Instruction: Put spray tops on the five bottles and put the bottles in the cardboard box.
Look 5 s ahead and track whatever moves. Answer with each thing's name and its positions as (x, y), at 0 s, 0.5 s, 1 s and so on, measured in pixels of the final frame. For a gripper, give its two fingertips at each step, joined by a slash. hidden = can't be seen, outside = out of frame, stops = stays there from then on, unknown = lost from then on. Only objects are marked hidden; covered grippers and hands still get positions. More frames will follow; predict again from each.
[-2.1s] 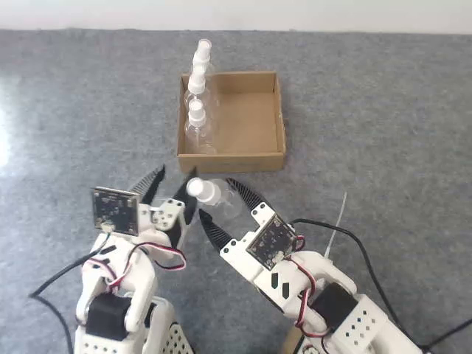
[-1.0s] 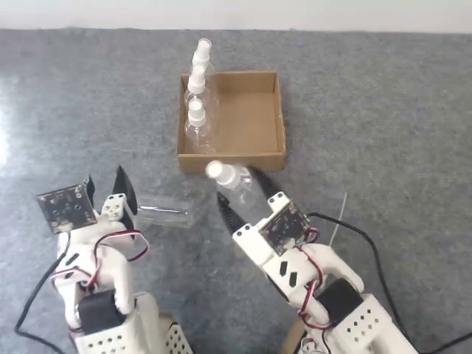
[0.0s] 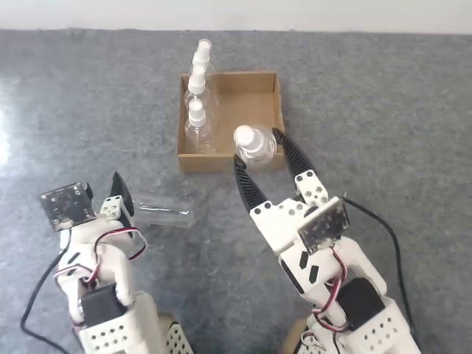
clear bottle with white spray top: (255, 145) (257, 131) (250, 107) (267, 91) (265, 90) (256, 88) (256, 87) (258, 85) stops
right gripper: (235, 155)/(274, 128) (236, 141)/(277, 113) (229, 117)/(270, 91) (247, 93)/(285, 80) (246, 91)/(282, 83) (240, 91)/(274, 84) (241, 86)/(273, 82) (243, 84)/(273, 79) (242, 82)/(272, 77) stops

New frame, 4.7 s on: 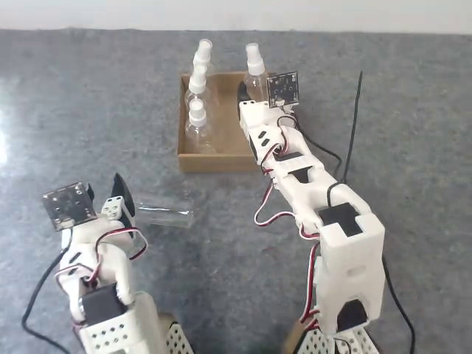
left gripper: (88, 183)/(117, 173) (88, 183)/(117, 173) (88, 183)/(117, 173) (88, 183)/(117, 173) (88, 183)/(117, 173) (84, 187)/(112, 174) (63, 192)/(90, 175) (47, 197)/(74, 178) (33, 202)/(58, 181) (27, 204)/(52, 182) (27, 204)/(52, 182)
right gripper: (242, 81)/(271, 77) (243, 86)/(274, 74) (246, 90)/(278, 80) (248, 95)/(281, 86) (252, 99)/(285, 91) (257, 105)/(290, 98) (249, 126)/(282, 115) (209, 167)/(240, 148) (184, 202)/(214, 170) (166, 221)/(194, 181) (156, 231)/(180, 190)

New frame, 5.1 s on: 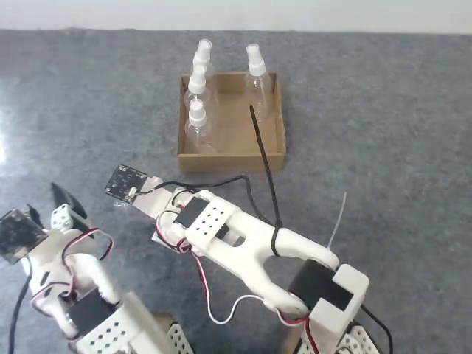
clear bottle without top: (157, 210) (152, 212) (157, 217) (196, 216) (229, 220) (241, 240) (242, 255) hidden hidden hidden hidden
right gripper: (155, 233)/(178, 193) (156, 229)/(170, 200) (162, 234)/(175, 205) (194, 232)/(208, 204) (223, 234)/(237, 206) (232, 249)/(246, 220) (228, 251)/(244, 221) (214, 261)/(234, 232) (209, 266)/(230, 237) stops

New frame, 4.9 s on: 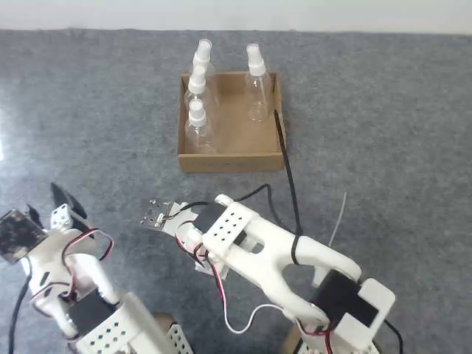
clear bottle without top: hidden hidden hidden hidden hidden (274, 173) (295, 164) (321, 149) (350, 131) (357, 124) (371, 120)
left gripper: (27, 204)/(52, 182) (27, 204)/(51, 182) (27, 204)/(51, 182) (28, 204)/(53, 182) (36, 201)/(59, 180) (49, 194)/(73, 175) (106, 183)/(135, 173) (174, 197)/(206, 196) (215, 216)/(244, 229) (239, 225)/(268, 241) (267, 239)/(295, 256)
right gripper: (211, 268)/(229, 240) (210, 265)/(227, 240) (208, 262)/(225, 237) (214, 243)/(233, 219) (230, 209)/(257, 186) (244, 178)/(278, 156) (268, 158)/(308, 140) (295, 144)/(339, 132) (324, 126)/(370, 121) (331, 123)/(379, 119) (346, 119)/(394, 118)

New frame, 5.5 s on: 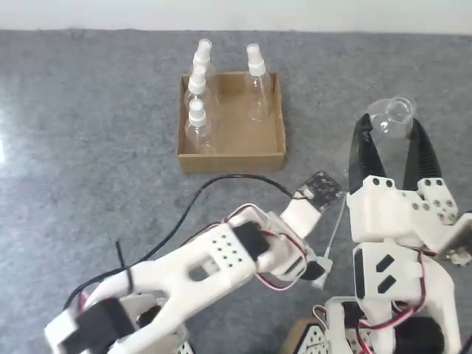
clear bottle without top: (390, 117) (390, 117) (390, 117) (390, 118) (389, 118) (389, 118) (389, 118) (389, 118) (389, 118) (386, 114) (369, 111)
white spray top with tube: (328, 249) (328, 249) hidden hidden hidden hidden hidden hidden (264, 169) (241, 155) (184, 134)
left gripper: (296, 254)/(324, 271) (300, 260)/(328, 276) (299, 260)/(326, 276) (302, 258)/(325, 271) (310, 255)/(329, 265) (313, 256)/(323, 263) (297, 234)/(308, 241) (277, 222)/(288, 229) (255, 205)/(267, 212) (227, 185)/(240, 190) (181, 160)/(196, 160)
right gripper: (367, 114)/(414, 118) (367, 114)/(414, 118) (367, 114)/(414, 118) (366, 114)/(413, 118) (365, 114)/(412, 119) (365, 114)/(412, 119) (365, 114)/(412, 119) (365, 114)/(412, 119) (365, 114)/(412, 119) (362, 109)/(408, 114) (346, 109)/(391, 111)

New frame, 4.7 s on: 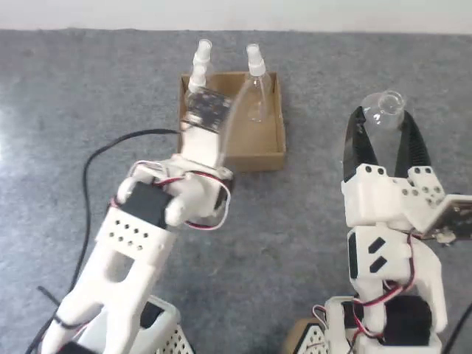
clear bottle without top: (383, 111) (360, 112) (321, 124) (288, 137) (267, 152) (248, 167) stops
white spray top with tube: (225, 145) (157, 126) (119, 129) (98, 141) hidden hidden hidden (87, 173) (87, 173) (87, 173) (85, 179)
left gripper: (214, 176)/(228, 181) (159, 149)/(174, 146) (126, 147)/(141, 141) (106, 154)/(119, 146) (96, 161)/(109, 153) (88, 168)/(101, 159) (87, 175)/(109, 163) (84, 176)/(112, 161) (73, 159)/(98, 144) (74, 155)/(96, 144) (69, 164)/(84, 157)
right gripper: (360, 106)/(406, 111) (337, 111)/(382, 111) (298, 126)/(341, 118) (266, 141)/(305, 127) (244, 153)/(282, 137) (225, 164)/(263, 146) stops

